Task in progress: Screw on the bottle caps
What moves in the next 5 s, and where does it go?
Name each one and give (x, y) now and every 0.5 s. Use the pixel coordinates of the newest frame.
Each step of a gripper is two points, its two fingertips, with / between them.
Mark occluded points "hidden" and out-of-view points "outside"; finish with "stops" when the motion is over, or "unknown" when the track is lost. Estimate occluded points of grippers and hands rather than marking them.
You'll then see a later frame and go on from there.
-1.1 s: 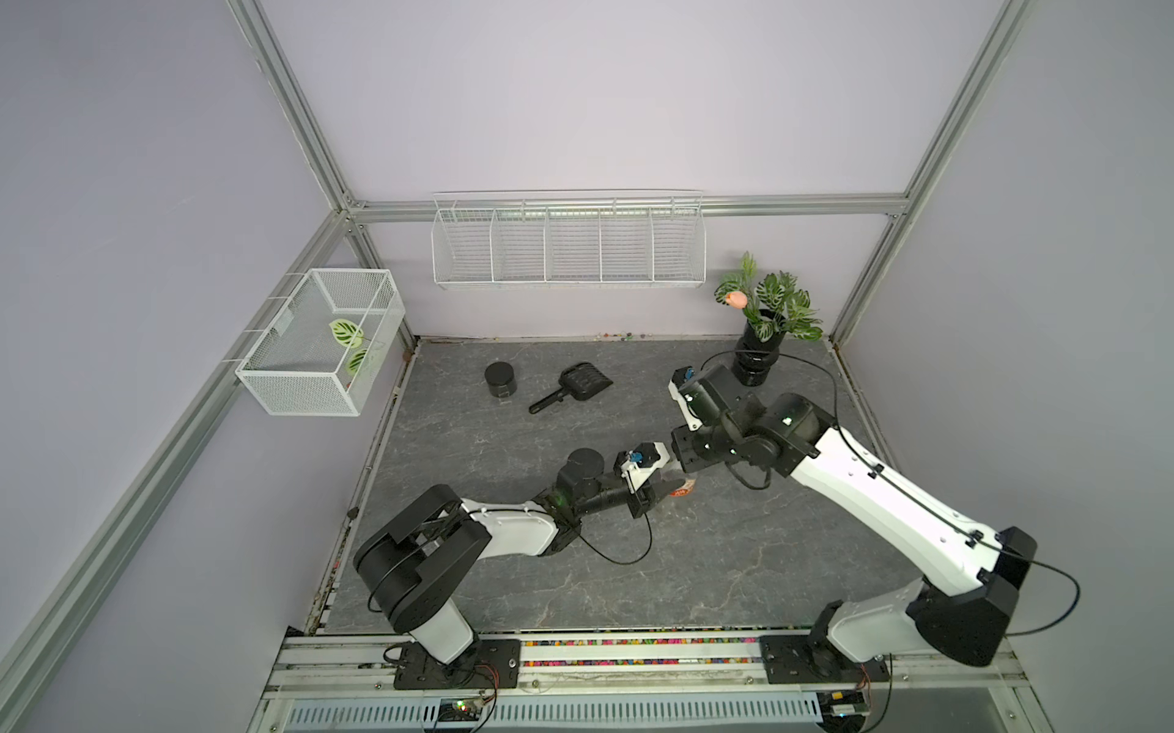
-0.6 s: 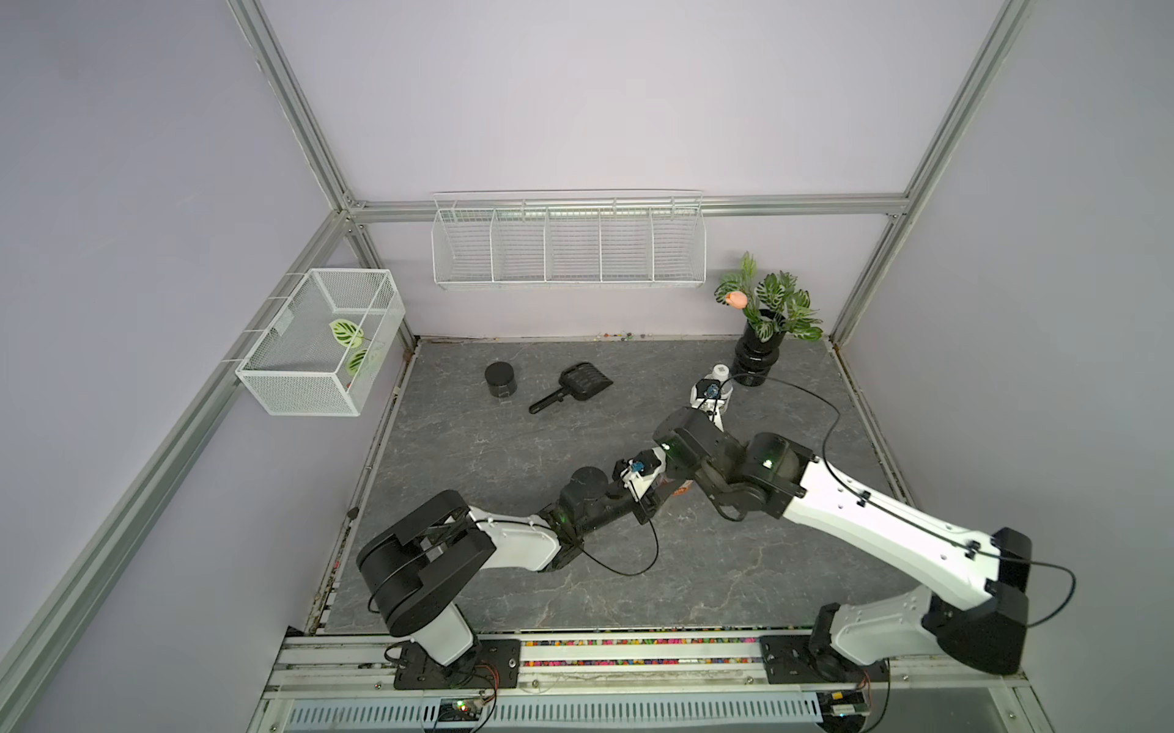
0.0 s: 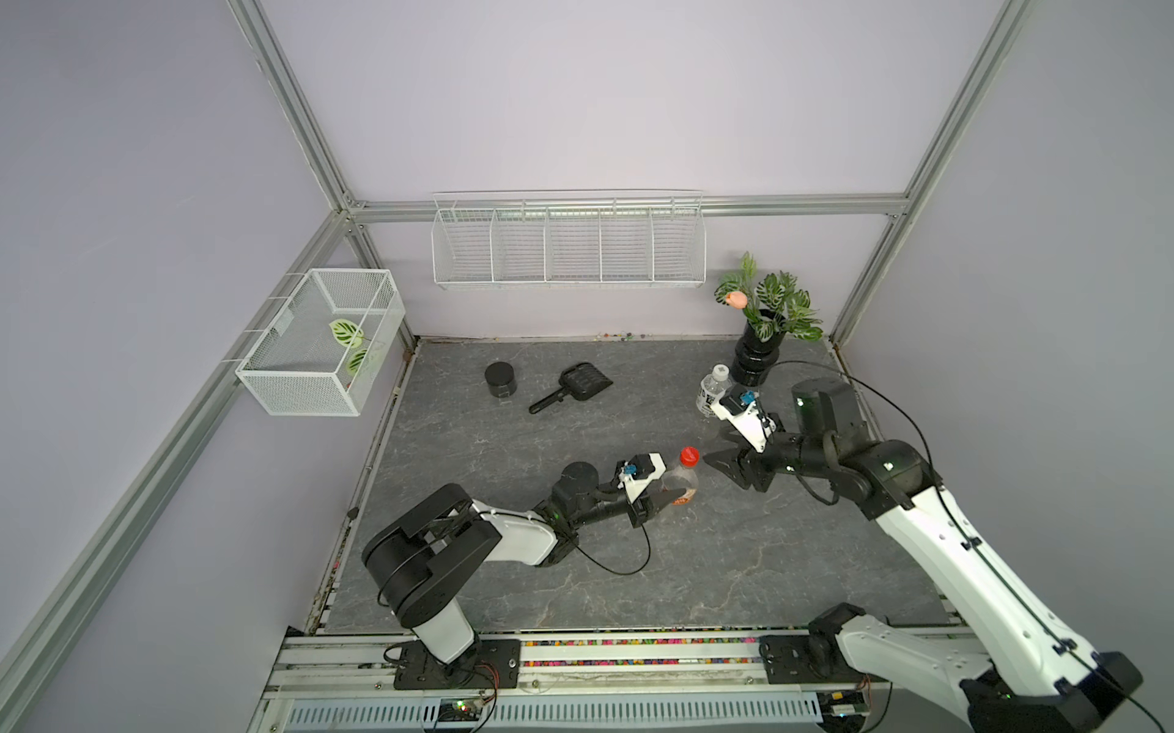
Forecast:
clear bottle with orange label: (682, 480) (688, 491) (688, 491) (688, 491) (685, 489) (680, 478) (674, 458) (671, 442) stops
red bottle cap: (690, 456) (697, 467) (697, 467) (697, 466) (693, 465) hidden (679, 434) (677, 418) stops
robot's left gripper: (674, 469)/(684, 491) (684, 478)/(690, 501) (684, 478)/(690, 501) (684, 478)/(690, 501) (681, 474)/(687, 496) (675, 467)/(684, 487) (660, 441)/(673, 458) (661, 432)/(678, 458) (652, 430)/(679, 469) (611, 425)/(646, 461) (462, 434)/(505, 419)
robot's right gripper: (704, 459)/(718, 436) (698, 480)/(698, 452) (696, 481)/(694, 460) (695, 476)/(695, 461) (681, 467)/(692, 457) (678, 454)/(694, 451) (691, 432)/(731, 420) (729, 437)/(770, 426) (733, 445)/(775, 433) (756, 455)/(808, 448) (766, 469)/(815, 471)

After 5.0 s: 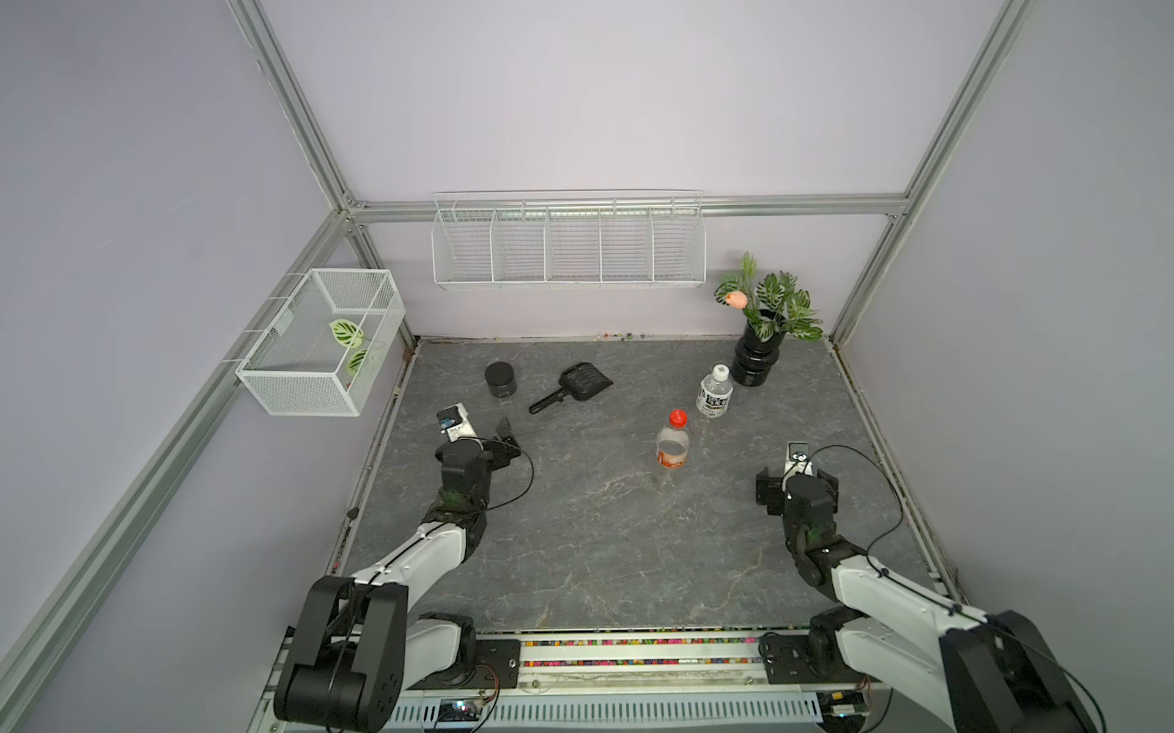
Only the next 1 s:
robot's left gripper: (462, 434)/(505, 419) (434, 428)/(482, 417) (447, 435)/(491, 431)
robot's right gripper: (766, 469)/(815, 471) (758, 446)/(804, 447) (767, 430)/(812, 435)

